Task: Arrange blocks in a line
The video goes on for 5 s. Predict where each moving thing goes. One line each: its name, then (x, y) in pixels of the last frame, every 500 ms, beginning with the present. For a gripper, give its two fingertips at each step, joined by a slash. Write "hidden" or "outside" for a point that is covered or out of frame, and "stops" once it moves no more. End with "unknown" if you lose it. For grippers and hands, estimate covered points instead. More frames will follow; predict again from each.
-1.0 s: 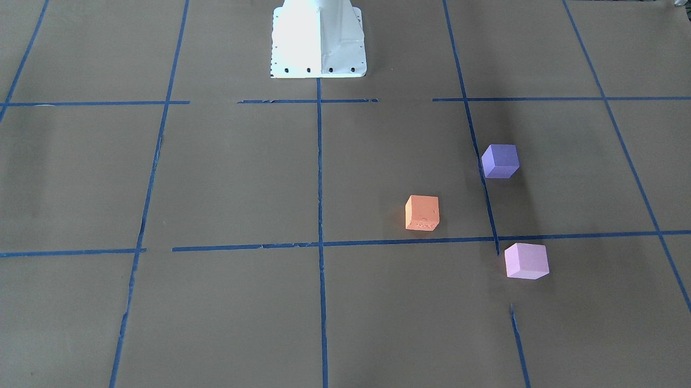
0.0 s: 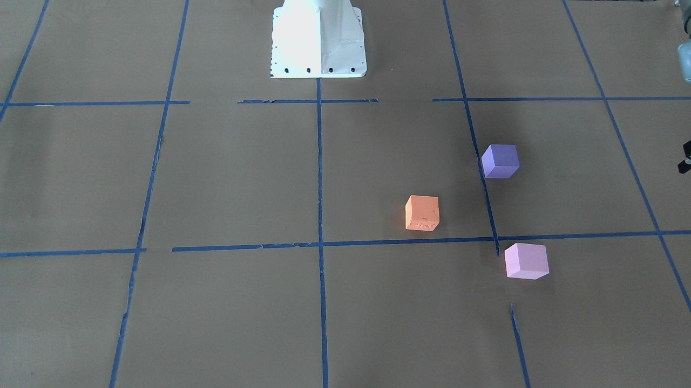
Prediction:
orange cube block: (422, 212) (422, 212) (422, 212) (422, 212) (422, 212) (427, 214) (455, 212) (502, 208) (520, 208) (517, 209) (515, 210)
robot's left gripper: outside/(681, 171) (599, 209)/(556, 199) (466, 204)/(427, 198) (448, 210)/(410, 208) (439, 207)/(403, 206) (431, 211)/(407, 210) (465, 206)/(443, 205) (522, 203)/(500, 203) (526, 204)/(503, 204) (533, 203)/(497, 203) (572, 207)/(532, 206)

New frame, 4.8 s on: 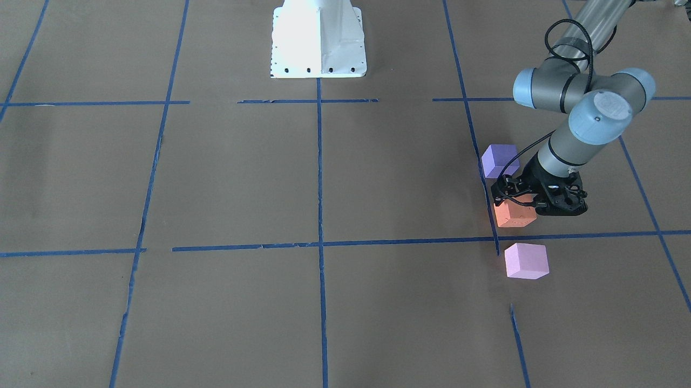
robot's left gripper: (545, 205)/(508, 204) (648, 209)/(602, 205) outside outside outside outside stops

